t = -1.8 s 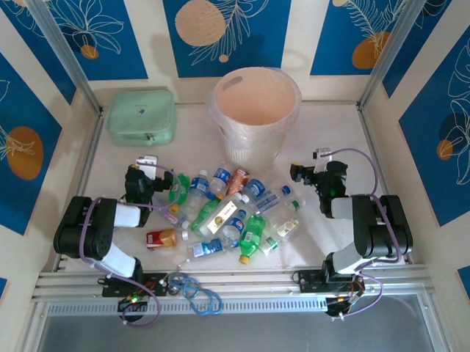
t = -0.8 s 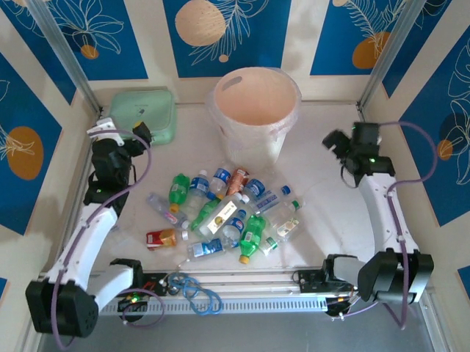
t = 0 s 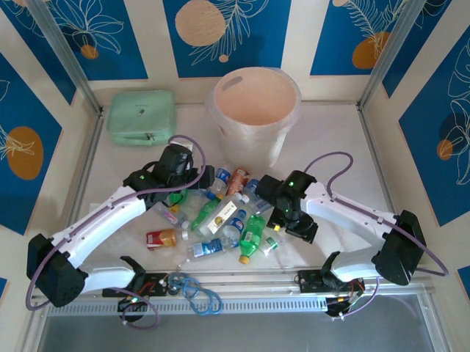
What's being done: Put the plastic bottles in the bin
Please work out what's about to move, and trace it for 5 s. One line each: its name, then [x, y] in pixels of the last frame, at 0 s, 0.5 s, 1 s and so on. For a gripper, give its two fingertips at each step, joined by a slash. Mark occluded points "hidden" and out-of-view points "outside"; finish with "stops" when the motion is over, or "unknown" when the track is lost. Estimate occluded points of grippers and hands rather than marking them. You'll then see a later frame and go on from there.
clear bottle with green band: [281, 234] [281, 234] [286, 237] [290, 239] [292, 238] [291, 201] [290, 113] [273, 89] [256, 114] hidden hidden
green bottle with yellow cap: [252, 237] [252, 237] [251, 237] [254, 238] [260, 241] stops
Pepsi bottle with blue cap: [234, 230] [234, 230] [234, 230] [236, 230] [241, 230] stops
robot's left gripper: [182, 172]/[209, 172] [190, 171]/[213, 171] [193, 174]/[215, 175] [194, 175]/[215, 175] [194, 175]/[215, 175] [189, 172]/[210, 171] [177, 168]/[199, 165] [173, 170]/[194, 166] [171, 173]/[193, 169] [157, 191]/[181, 187] [150, 201]/[170, 193]
robot's right gripper: [281, 228]/[306, 237] [277, 230]/[299, 241] [279, 230]/[299, 242] [280, 230]/[299, 243] [287, 236]/[301, 244] [292, 211]/[307, 218] [289, 108]/[303, 116] [266, 83]/[280, 90] [263, 85]/[284, 94] [269, 125]/[294, 129] [284, 169]/[304, 177]

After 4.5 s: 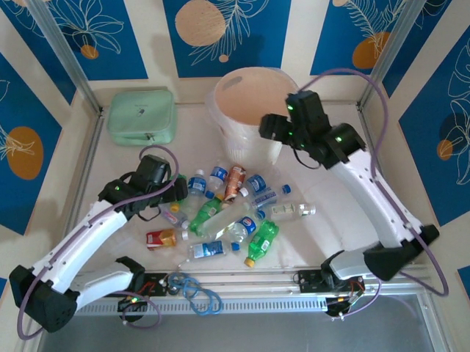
clear bottle with purple label: [167, 210] [167, 210] [167, 210] [166, 210] [166, 210] [166, 210] [166, 210] [166, 211] [167, 211] [172, 196] [182, 170]
robot's left gripper: [157, 191]/[181, 187] [150, 201]/[170, 193] [145, 207]/[163, 193] [150, 211]/[164, 196] [152, 210]/[164, 196] [152, 209]/[163, 197] [147, 200]/[160, 187] [150, 207]/[163, 195] [153, 210]/[163, 200] [151, 199]/[161, 190] [169, 163]/[174, 153]
robot's right gripper: [268, 124]/[293, 129] [285, 169]/[305, 176] [269, 179]/[289, 184] [257, 185]/[277, 188] [254, 187]/[273, 189] [253, 187]/[272, 190] [239, 180]/[259, 181] [237, 182]/[258, 183] [235, 186]/[254, 186] [228, 187]/[247, 186] [200, 187]/[218, 185]

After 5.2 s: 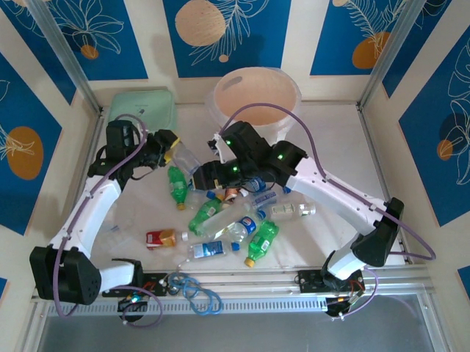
clear bottle with purple label: [186, 159] [191, 150] [197, 150] [225, 119] [247, 94] hidden hidden [260, 120] stops
green bottle with yellow cap: [178, 186] [178, 186] [178, 186] [178, 186] [178, 186] [178, 186] [178, 186] [178, 186] [176, 186] [174, 182] [176, 169]
robot's left gripper: [174, 150]/[178, 139] [184, 139]/[186, 129] [193, 140]/[195, 131] [188, 149]/[196, 129] [157, 159]/[178, 146] [159, 176]/[180, 165] [163, 186]/[181, 176] [167, 189]/[184, 180] [169, 191]/[184, 183] [168, 187]/[182, 181] [168, 173]/[180, 165]
robot's right gripper: [196, 183]/[213, 182] [203, 177]/[217, 177] [205, 173]/[212, 174] [211, 170]/[218, 170] [254, 113]/[260, 116] [255, 111]/[269, 118] [232, 139]/[248, 139] [218, 173]/[234, 170] stops

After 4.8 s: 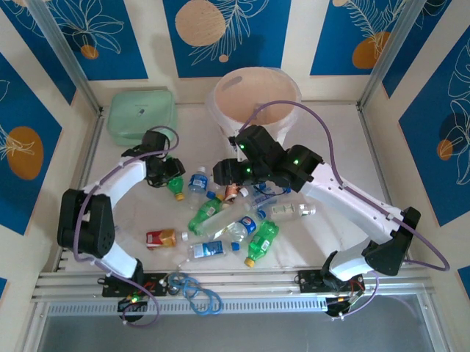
clear bottle with purple label: [260, 120] [260, 120] [260, 120] [260, 120] [260, 120] [260, 120] [260, 120] hidden [254, 119] [249, 119] [246, 120]
green bottle with yellow cap: [173, 177] [181, 157] [193, 145] [203, 139] [207, 139] [210, 139] [216, 125] [239, 98] hidden hidden hidden
robot's left gripper: [167, 180]/[180, 173] [175, 159]/[185, 149] [194, 148]/[196, 136] [207, 138]/[206, 127] [213, 140]/[211, 130] [214, 141]/[212, 131] [214, 149]/[216, 131] [187, 144]/[202, 131] [185, 153]/[202, 141] [184, 161]/[201, 152] [184, 176]/[203, 173]
robot's right gripper: [218, 175]/[233, 174] [221, 169]/[235, 170] [214, 166]/[227, 170] [212, 163]/[223, 168] [215, 161]/[224, 165] [217, 162]/[222, 164] [221, 158]/[226, 160] [246, 114]/[251, 117] [254, 111]/[264, 117] [252, 115]/[265, 122] [251, 159]/[265, 162]

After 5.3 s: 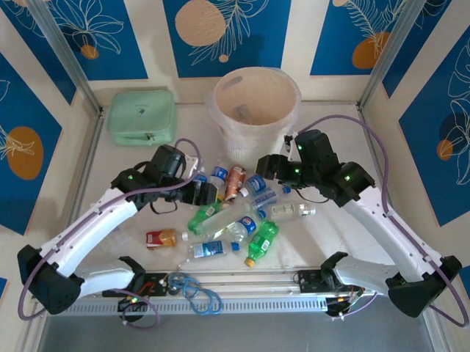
large clear square bottle: [225, 219] [225, 219] [225, 219] [225, 219] [225, 219] [225, 219] [224, 217] [224, 205] [230, 189] [232, 183] [231, 184]
robot's left gripper: [195, 192]/[215, 195] [199, 218]/[217, 230] [198, 221]/[216, 235] [199, 221]/[216, 235] [201, 220]/[217, 234] [201, 222]/[216, 234] [202, 220]/[213, 231] [202, 209]/[213, 220] [208, 198]/[218, 208] [209, 194]/[219, 204] [209, 194]/[219, 203]
robot's right gripper: [259, 168]/[273, 173] [265, 165]/[278, 173] [264, 166]/[277, 174] [264, 165]/[277, 173] [265, 165]/[278, 173] [265, 164]/[278, 173] [266, 165]/[278, 173] [272, 160]/[283, 169] [271, 149]/[277, 158] [256, 152]/[264, 161] [250, 156]/[255, 160]

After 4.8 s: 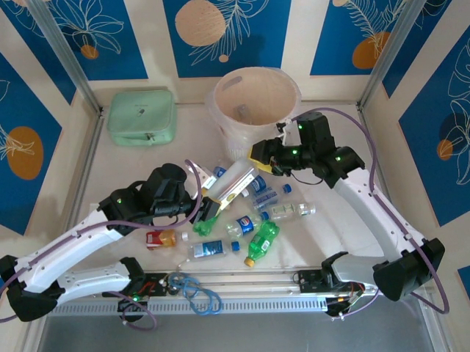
clear bottle with purple label: [246, 120] [246, 120] [246, 120] [246, 120] [241, 123] [226, 131] [217, 136] stops
large clear square bottle: [231, 183] [231, 185] [252, 118] [258, 95] [248, 102] [236, 114] [229, 123] [235, 138] hidden hidden hidden
white bin with plastic liner: [254, 116] [254, 116] [254, 116] [254, 116] [251, 118] [239, 124] [228, 128] stops
brown coffee bottle: hidden hidden [234, 186] [234, 186] [233, 187] [228, 197] [226, 204] stops
blue-label bottle with white cap: hidden hidden [195, 187] [195, 187] [195, 187] [187, 186] [178, 184] stops
Pepsi bottle with blue cap: [217, 178] [217, 178] [217, 178] [217, 178] [216, 180] [206, 188] [198, 194] stops
robot's left gripper: [209, 194]/[219, 203] [204, 189]/[222, 205] [180, 170]/[208, 183] [179, 178]/[204, 179] [173, 186]/[194, 179] [172, 186]/[192, 180] [164, 193]/[186, 185] [159, 196]/[183, 187] [164, 191]/[189, 186] [168, 187]/[190, 184] [170, 188]/[188, 184]
robot's right gripper: [249, 156]/[256, 162] [250, 157]/[254, 161] [279, 95]/[283, 99] [285, 74]/[289, 79] [264, 80]/[270, 84] [247, 92]/[253, 95] [237, 101]/[249, 107] [247, 91]/[266, 97] [262, 163]/[282, 165] [266, 174]/[283, 179] [258, 178]/[276, 183]

